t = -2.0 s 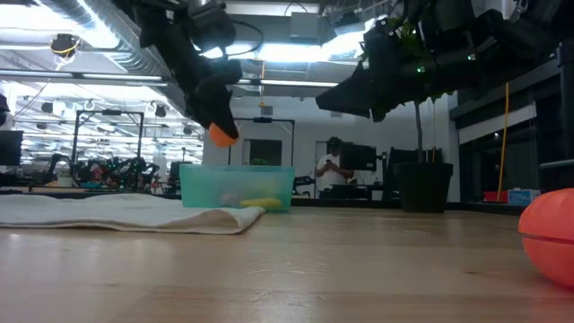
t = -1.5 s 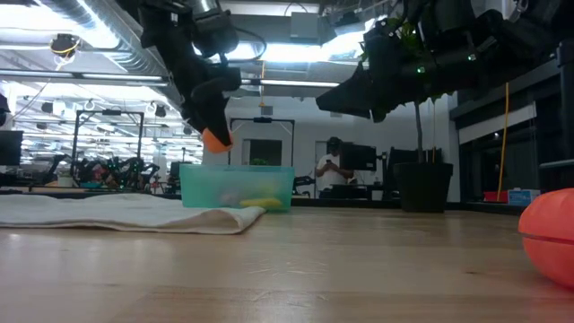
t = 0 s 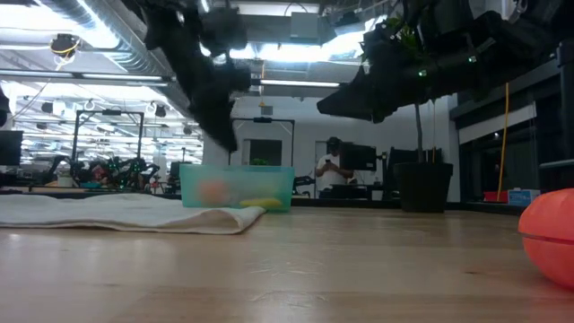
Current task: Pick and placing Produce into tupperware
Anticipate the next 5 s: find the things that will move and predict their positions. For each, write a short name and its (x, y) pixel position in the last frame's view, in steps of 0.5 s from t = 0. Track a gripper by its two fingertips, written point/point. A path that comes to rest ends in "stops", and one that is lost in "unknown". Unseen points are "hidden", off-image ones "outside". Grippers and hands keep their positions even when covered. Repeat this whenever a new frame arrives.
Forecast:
robot's left gripper: (230, 151)/(233, 150) (267, 96)/(266, 90) (249, 106)/(237, 94) (248, 104)/(235, 92) (235, 86)/(220, 77) (162, 59)/(126, 37) (144, 66)/(106, 41) (136, 64)/(92, 35) (126, 59)/(76, 24) stops
robot's right gripper: (316, 108)/(318, 111) (317, 98)/(316, 102) (317, 97)/(315, 101) (317, 97)/(316, 101) (319, 91)/(316, 96) (325, 54)/(314, 70) (319, 16)/(299, 43) outside/(353, 35) outside/(401, 32) outside/(450, 96) outside/(488, 184)

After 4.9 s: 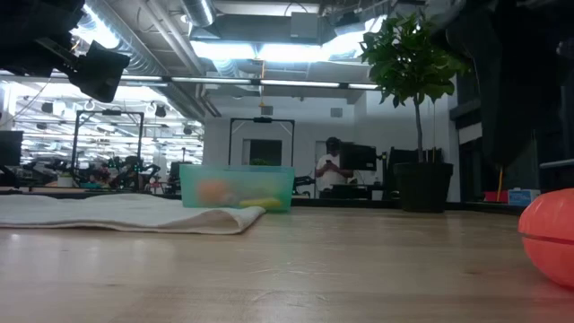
red-orange toy fruit with seam: (572, 238) (572, 238) (572, 238) (572, 239) (511, 227) (413, 145) (376, 114) (353, 80) (336, 55) (332, 44) (329, 60)
robot's left gripper: (126, 60)/(75, 25) (125, 61)/(75, 25) (126, 61)/(75, 25) (125, 61)/(75, 25) (125, 61)/(75, 25) (126, 61)/(75, 25) (126, 61)/(75, 25) (139, 67)/(102, 39) (151, 49)/(116, 25) (165, 51)/(125, 28) (193, 66)/(178, 51)
robot's right gripper: outside/(489, 170) outside/(497, 256) outside/(495, 262) outside/(504, 275) (516, 286)/(457, 250) (391, 195)/(370, 188) (371, 128)/(357, 136) (329, 70)/(325, 89) (315, 38)/(310, 60) (314, 28)/(308, 49) (308, 49)/(312, 64)

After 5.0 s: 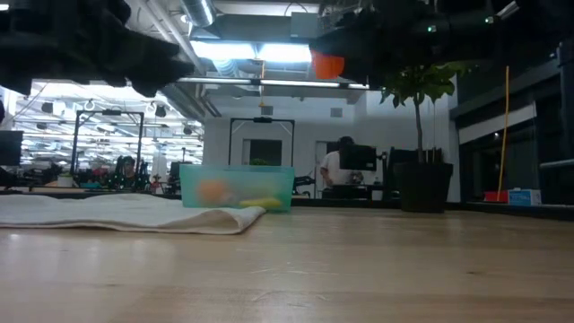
red-orange toy fruit with seam: (329, 60) (316, 104) (274, 107) (272, 115) (259, 127) (247, 157) (244, 170) (230, 186) (225, 190) stops
robot's left gripper: (193, 66)/(178, 51) (197, 94)/(194, 84) (193, 123)/(193, 118) (189, 134)/(190, 132) (191, 133)/(189, 129) (190, 134)/(188, 130) (190, 134)/(188, 131) (189, 135)/(187, 131) (185, 111)/(173, 104) (171, 79)/(152, 68) (166, 70)/(143, 57)
robot's right gripper: (308, 49)/(312, 64) (295, 96)/(305, 107) (257, 102)/(269, 110) (257, 111)/(267, 121) (246, 123)/(257, 132) (236, 157)/(248, 164) (230, 166)/(242, 174) (231, 164)/(246, 173) (213, 115)/(225, 126) (196, 81)/(215, 97) (292, 43)/(297, 62)

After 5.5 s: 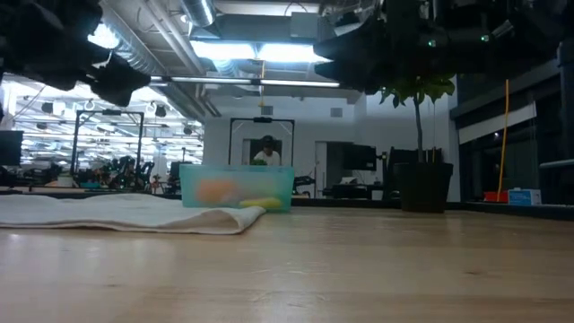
robot's left gripper: (148, 77)/(109, 56) (127, 63)/(77, 34) (54, 55)/outside outside outside outside outside outside outside outside outside
robot's right gripper: (311, 52)/(313, 69) (311, 56)/(313, 74) (312, 60)/(313, 79) (314, 64)/(314, 83) (315, 60)/(314, 81) (318, 55)/(315, 76) stops

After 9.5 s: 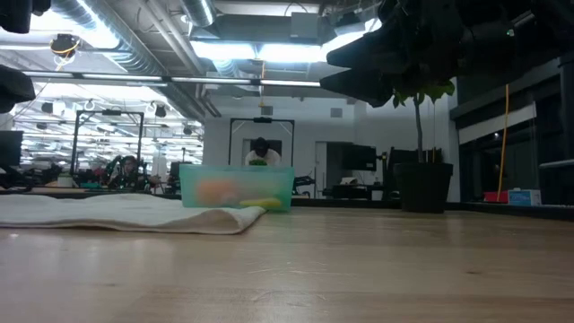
tan toy potato: hidden hidden hidden hidden hidden hidden (80, 37) (111, 42) (149, 59) (184, 84) (201, 95)
robot's left gripper: outside outside outside outside outside (40, 44)/outside (106, 67)/(77, 50) (137, 53)/(109, 33) (172, 73)/(158, 60) (199, 97)/(201, 89) (211, 108)/(214, 101)
robot's right gripper: (324, 62)/(318, 85) (324, 62)/(318, 85) (324, 62)/(318, 85) (325, 70)/(320, 92) (330, 46)/(320, 70) (335, 36)/(321, 62) outside/(327, 28) outside/(333, 7) (346, 2)/(326, 37) (319, 58)/(325, 78) (318, 88)/(322, 93)

